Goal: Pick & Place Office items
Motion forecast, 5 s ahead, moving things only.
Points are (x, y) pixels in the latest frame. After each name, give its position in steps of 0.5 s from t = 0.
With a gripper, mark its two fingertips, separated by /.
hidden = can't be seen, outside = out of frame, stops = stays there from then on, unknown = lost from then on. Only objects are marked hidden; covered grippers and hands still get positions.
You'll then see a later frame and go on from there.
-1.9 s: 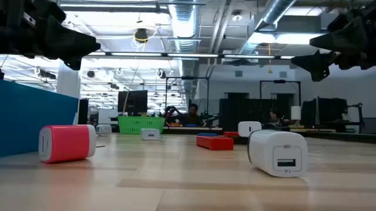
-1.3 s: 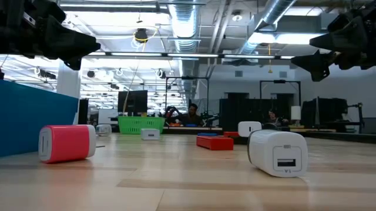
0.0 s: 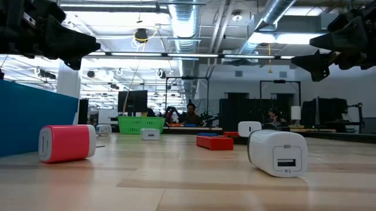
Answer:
robot's left gripper: (101, 46)/(97, 41) (103, 32)/(101, 28) (100, 10)/(97, 1) (109, 28)/(108, 20) (114, 27)/(113, 19) outside outside (130, 17)/(133, 13) stops
robot's right gripper: (308, 47)/(292, 62) (308, 47)/(292, 62) (305, 48)/(291, 63) (301, 12)/(289, 40) outside outside (265, 13)/(279, 28) (275, 78)/(299, 80) (275, 111)/(301, 112) (271, 129)/(298, 129) (280, 133)/(287, 133)

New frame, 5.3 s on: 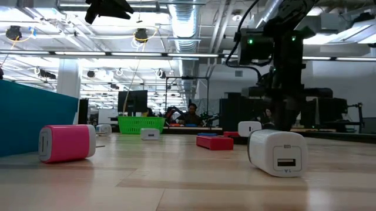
small dark object: hidden (247, 43) hidden hidden hidden hidden hidden (167, 35) (134, 70) (131, 88) (132, 104)
robot's left gripper: (131, 18)/(134, 13) (143, 13)/(144, 7) (198, 0)/outside outside outside outside outside (162, 33)/(163, 30) (124, 62)/(126, 61) (135, 95)/(137, 94) (134, 101)/(137, 101)
robot's right gripper: (279, 128)/(283, 128) (263, 34)/(265, 38) outside outside outside outside outside (228, 12)/(235, 36) (240, 32)/(250, 52) (238, 35)/(249, 53) (237, 38)/(248, 55)

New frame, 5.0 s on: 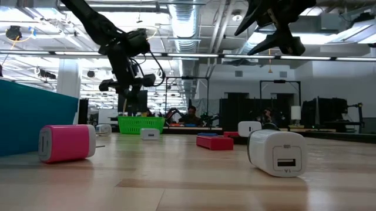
small dark object: (132, 104) (129, 113) (130, 114) (130, 115) hidden hidden hidden hidden hidden hidden hidden
robot's left gripper: (134, 101)/(137, 101) (128, 109)/(130, 109) (128, 109)/(131, 108) (128, 109)/(133, 108) (139, 88)/(146, 86) (147, 63)/(151, 57) (147, 54)/(150, 48) (148, 52)/(152, 45) (151, 49)/(154, 42) (154, 46)/(157, 39) (154, 45)/(158, 38)
robot's right gripper: (237, 38)/(248, 55) (237, 39)/(248, 56) (237, 39)/(247, 55) (237, 38)/(248, 54) (244, 48)/(257, 63) (254, 70)/(270, 80) (247, 104)/(258, 107) (251, 113)/(247, 107) (244, 113)/(241, 110) (237, 122)/(234, 120) (232, 121)/(230, 120)

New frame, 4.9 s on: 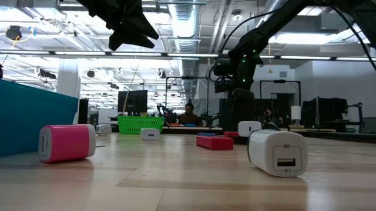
red rectangular box: (233, 135) (233, 135) (234, 135) (229, 121) (217, 72) (206, 1) (190, 1) (180, 0) hidden (159, 5) (144, 58)
robot's left gripper: (154, 45)/(158, 38) (155, 45)/(158, 37) (156, 43)/(159, 35) (156, 41)/(158, 33) (162, 21)/(162, 13) outside outside outside outside outside (140, 63)/(142, 62)
robot's right gripper: (233, 120)/(231, 119) (234, 126)/(231, 125) (234, 133)/(231, 131) (226, 127)/(226, 128) (213, 49)/(211, 61) outside outside outside outside outside/(175, 5) (195, 14)/(194, 25)

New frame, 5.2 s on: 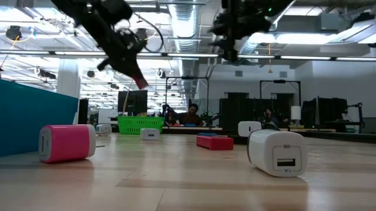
red rectangular box: (139, 79) (147, 102) (145, 114) (143, 120) hidden hidden hidden hidden hidden hidden hidden
white USB charger: (250, 129) (250, 129) (250, 129) (250, 129) (250, 129) (250, 129) (250, 129) (250, 129) (251, 129) (253, 129) (260, 129)
robot's left gripper: (139, 79)/(141, 78) (149, 100)/(152, 100) (145, 106)/(148, 106) (145, 103)/(150, 102) (155, 54)/(159, 48) (152, 32)/(153, 23) (157, 31)/(157, 21) (153, 23)/(153, 12) stops
robot's right gripper: (210, 31)/(210, 41) (237, 34)/(242, 41) (242, 27)/(247, 34) (242, 26)/(247, 33) (253, 59)/(261, 71) (234, 67)/(241, 80) (227, 96)/(230, 102) (234, 130)/(236, 130) (229, 130)/(232, 130) (234, 134)/(237, 133) (241, 143)/(243, 141)

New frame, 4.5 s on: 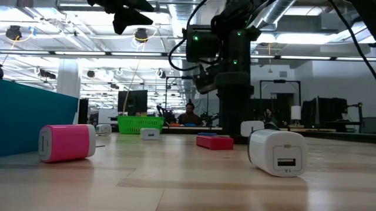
black rectangular box: (243, 141) (242, 140) (226, 106) (201, 50) (181, 16) (175, 16) (175, 20) (173, 25) (169, 30) (160, 37) (143, 58)
white USB charger: (253, 129) (260, 129) (255, 130) (242, 133) stops
robot's left gripper: (153, 22)/(153, 11) (153, 22)/(153, 11) (153, 22)/(153, 11) (150, 26)/(151, 15) (164, 13)/(166, 2) (163, 28)/(171, 16) (166, 26)/(174, 14) (168, 26)/(176, 13) (167, 34)/(174, 24) (166, 36)/(168, 34) (132, 62)/(134, 61)
robot's right gripper: (234, 134)/(237, 133) (241, 143)/(243, 141) (223, 133)/(226, 133) (188, 42)/(192, 50) outside/(176, 7) (170, 8)/(174, 19) (173, 13)/(177, 23) (169, 16)/(173, 26) (163, 16)/(167, 26) (164, 11)/(168, 22) (191, 1)/(194, 10)

